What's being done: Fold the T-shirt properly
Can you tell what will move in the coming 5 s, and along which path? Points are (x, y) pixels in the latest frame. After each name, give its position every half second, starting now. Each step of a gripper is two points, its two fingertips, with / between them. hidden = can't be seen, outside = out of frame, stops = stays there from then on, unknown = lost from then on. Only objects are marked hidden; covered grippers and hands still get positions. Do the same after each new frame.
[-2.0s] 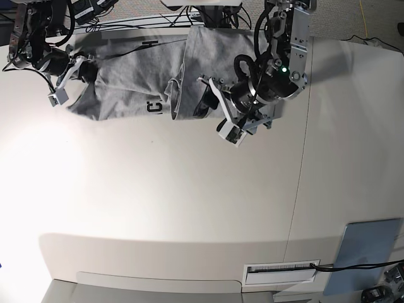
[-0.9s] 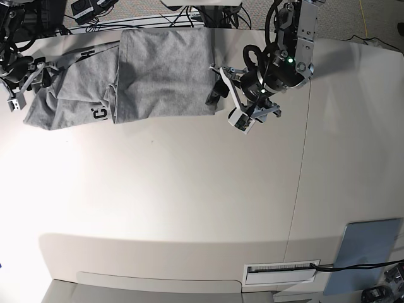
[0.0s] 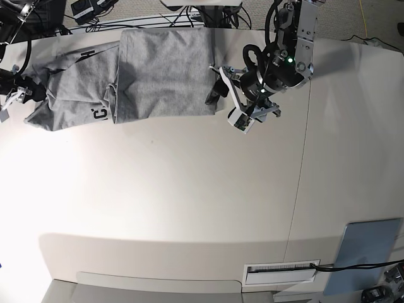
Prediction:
grey T-shirt with black lettering: (125, 79) (125, 79) (125, 79) (125, 79) (125, 79) (125, 79) (125, 79) (98, 84) (116, 81) (134, 79) (140, 78)
robot's left gripper: (245, 117)/(225, 107) (245, 117)/(225, 106) (246, 117)/(226, 107) (246, 117)/(226, 107) (246, 120)/(225, 110) (246, 119)/(225, 109) (246, 118)/(225, 108) (253, 105)/(233, 95) (234, 89)/(216, 80) stops
robot's right gripper: (53, 89)/(44, 88) (44, 102)/(36, 101) (44, 91)/(34, 91) (36, 92)/(27, 92) (37, 100)/(28, 99) (54, 101)/(39, 100) (54, 97)/(51, 97) (31, 114)/(30, 114) (90, 113)/(88, 114) (175, 85)/(172, 87) (209, 61)/(198, 76)

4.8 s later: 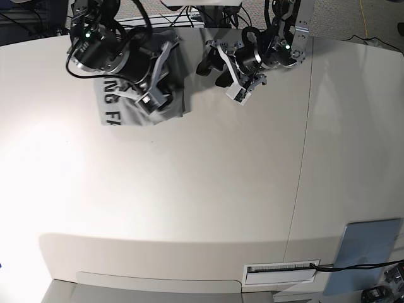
grey T-shirt with black lettering: (139, 78) (142, 78) (143, 78) (143, 78) (143, 77) (144, 77) (145, 76) (153, 81) (171, 91) (190, 100) (192, 100)
robot's left gripper: (231, 87)/(213, 78) (242, 89)/(225, 80) (223, 107)/(204, 95) (200, 93)/(182, 80) (185, 47)/(183, 43) (203, 55)/(195, 38) (207, 107)/(194, 92) (180, 63)/(179, 63) (228, 107)/(227, 106) (248, 126)/(248, 126) (258, 111)/(257, 111)
robot's right gripper: (200, 71)/(198, 73) (201, 66)/(189, 81) (75, 108)/(59, 113) (72, 98)/(56, 102) (74, 99)/(58, 103) (74, 99)/(59, 103) (75, 99)/(59, 103) (102, 103)/(98, 105) (108, 108)/(103, 110) (122, 128)/(118, 129) (152, 99)/(148, 102)

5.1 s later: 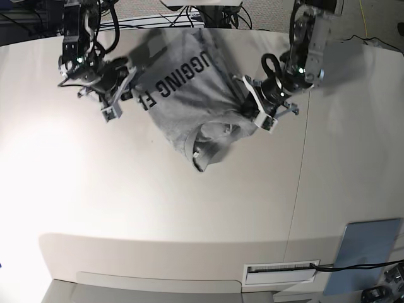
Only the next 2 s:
grey T-shirt with black lettering: (193, 100) (206, 107) (214, 111) stops
robot's left gripper: (259, 115)/(258, 115) (265, 157)/(265, 157) (298, 125)/(297, 125) (325, 13)/(325, 13) outside
robot's right gripper: (153, 89)/(150, 91) (188, 58)/(185, 61) (134, 51)/(130, 53) outside outside

